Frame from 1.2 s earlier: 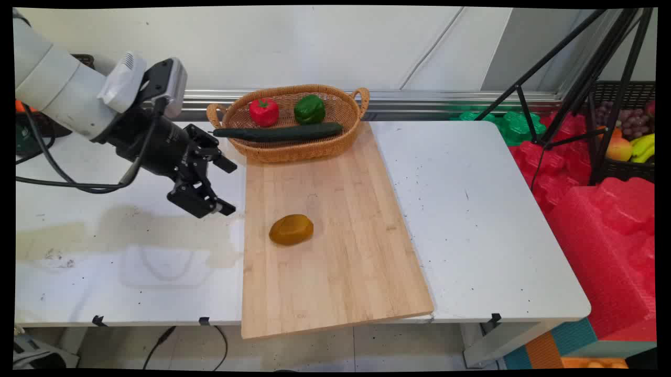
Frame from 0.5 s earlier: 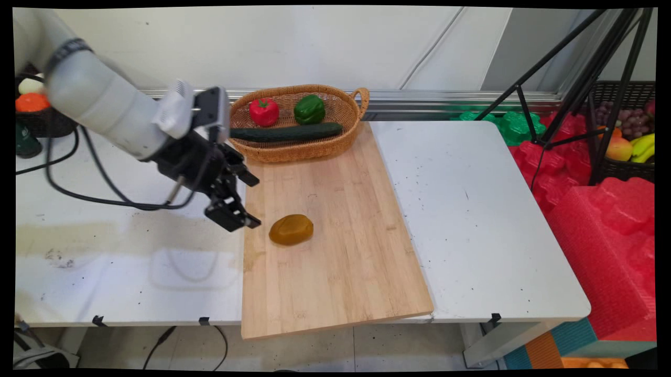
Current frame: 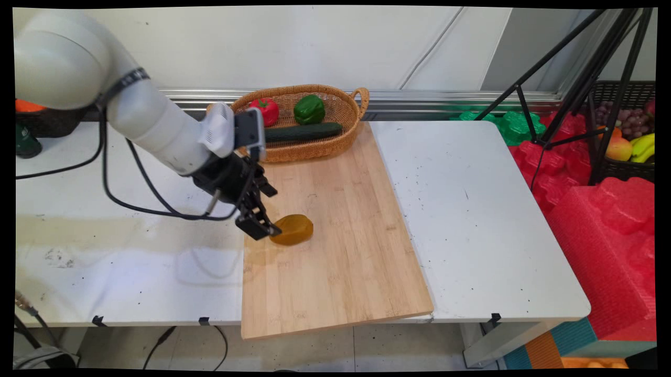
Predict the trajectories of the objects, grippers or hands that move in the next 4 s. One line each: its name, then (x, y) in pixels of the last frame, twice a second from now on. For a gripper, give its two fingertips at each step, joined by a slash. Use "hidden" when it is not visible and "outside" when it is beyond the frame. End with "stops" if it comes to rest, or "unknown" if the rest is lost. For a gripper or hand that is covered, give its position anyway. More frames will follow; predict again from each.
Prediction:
brown potato: (291, 229) (291, 229) (291, 229) (292, 226) (292, 195) (288, 138) (286, 104) (295, 116) (302, 124)
black robot gripper: (279, 231)/(276, 193) (291, 243)/(286, 206) (297, 246)/(291, 212) (297, 236)/(291, 214) (297, 206)/(290, 183) (295, 149)/(288, 129) (293, 115)/(286, 97) (301, 125)/(295, 108) (307, 132)/(302, 115)

